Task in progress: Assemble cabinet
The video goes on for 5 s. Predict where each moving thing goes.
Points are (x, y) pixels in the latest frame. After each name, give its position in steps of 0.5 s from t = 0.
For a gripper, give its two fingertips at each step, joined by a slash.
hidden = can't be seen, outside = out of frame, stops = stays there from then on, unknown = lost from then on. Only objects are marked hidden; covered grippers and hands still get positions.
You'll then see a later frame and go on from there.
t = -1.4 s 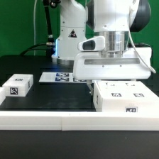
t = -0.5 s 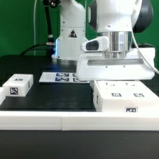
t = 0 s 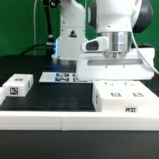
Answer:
white cabinet body with doors: (125, 98) (124, 94) (124, 90) (122, 87) (121, 86) (121, 84) (120, 83) (119, 87) stops
gripper: (110, 97)/(119, 97) (114, 97)/(114, 97) (115, 85)/(115, 85) (114, 69)/(115, 69) (114, 64)/(114, 64) (116, 59)/(116, 59) (118, 55)/(118, 55) (118, 51)/(118, 51) (117, 53)/(118, 53) (103, 54)/(132, 52) (87, 60)/(118, 59)

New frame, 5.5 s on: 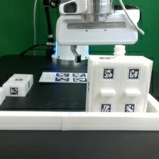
white rectangular cabinet top: (18, 85) (18, 85) (18, 85) (18, 85) (18, 85) (21, 82) (24, 79) (27, 75) (47, 66) (70, 55) (93, 44)
gripper: (81, 62)/(112, 62) (55, 64)/(85, 64) (19, 68)/(48, 68) (2, 71)/(31, 71) (0, 78)/(29, 78) (4, 83)/(32, 83) (9, 83)/(29, 83) (13, 78)/(33, 78) (34, 53)/(55, 52) (69, 39)/(93, 39) (82, 41)/(107, 41)

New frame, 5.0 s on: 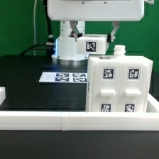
white cabinet body with doors: (119, 88) (119, 88) (119, 88) (115, 87) (113, 86) (113, 86) (113, 86) (115, 87) (117, 87) (119, 88) (123, 88)
white rectangular cabinet top: (93, 44) (105, 41) (117, 37) (117, 42) (115, 47) (114, 47) (112, 47) (116, 47) (118, 47) (123, 48) (125, 48)
gripper: (82, 41)/(107, 41) (86, 33)/(112, 33) (103, 31)/(132, 31) (100, 43)/(127, 43) (99, 43)/(127, 44) (99, 43)/(127, 44) (100, 43)/(128, 44) (106, 43)/(130, 46) (113, 43)/(128, 47) (119, 44)/(126, 47) (127, 43)/(128, 47)

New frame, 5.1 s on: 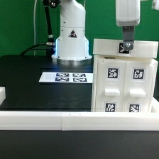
gripper: (129, 43)/(129, 47) (130, 36)/(134, 40) (126, 37)/(139, 42) (120, 35)/(150, 38) (114, 36)/(154, 37) (114, 36)/(155, 36) (117, 38)/(151, 36) (121, 41)/(142, 37) (124, 41)/(134, 38) (122, 46)/(133, 41) (121, 49)/(133, 44)

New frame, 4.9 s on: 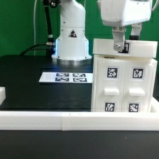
white cabinet body with doors: (123, 87) (123, 87) (124, 87) (125, 87) (128, 87) (129, 87) (131, 87) (130, 88) (129, 88) stops
white rectangular cabinet top: (125, 48) (126, 48) (127, 49) (130, 49) (132, 50) (130, 50) (133, 50) (134, 51) (132, 51) stops
gripper: (121, 49)/(133, 44) (123, 47)/(131, 44) (120, 47)/(133, 44) (116, 46)/(141, 46) (117, 46)/(145, 47) (118, 46)/(145, 47) (124, 47)/(144, 47) (129, 48)/(138, 48) (135, 47)/(134, 47) (139, 44)/(138, 44) (142, 38)/(145, 36)

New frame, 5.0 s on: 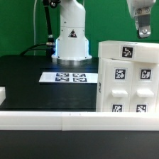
gripper: (142, 38)/(145, 36) (136, 38)/outside (128, 39)/outside (123, 38)/outside (123, 41)/(158, 39) (125, 42)/(152, 41) (121, 47)/(143, 44) (123, 48)/(139, 46) (122, 48)/(141, 46) (119, 47)/(144, 47) (119, 47)/(148, 47)

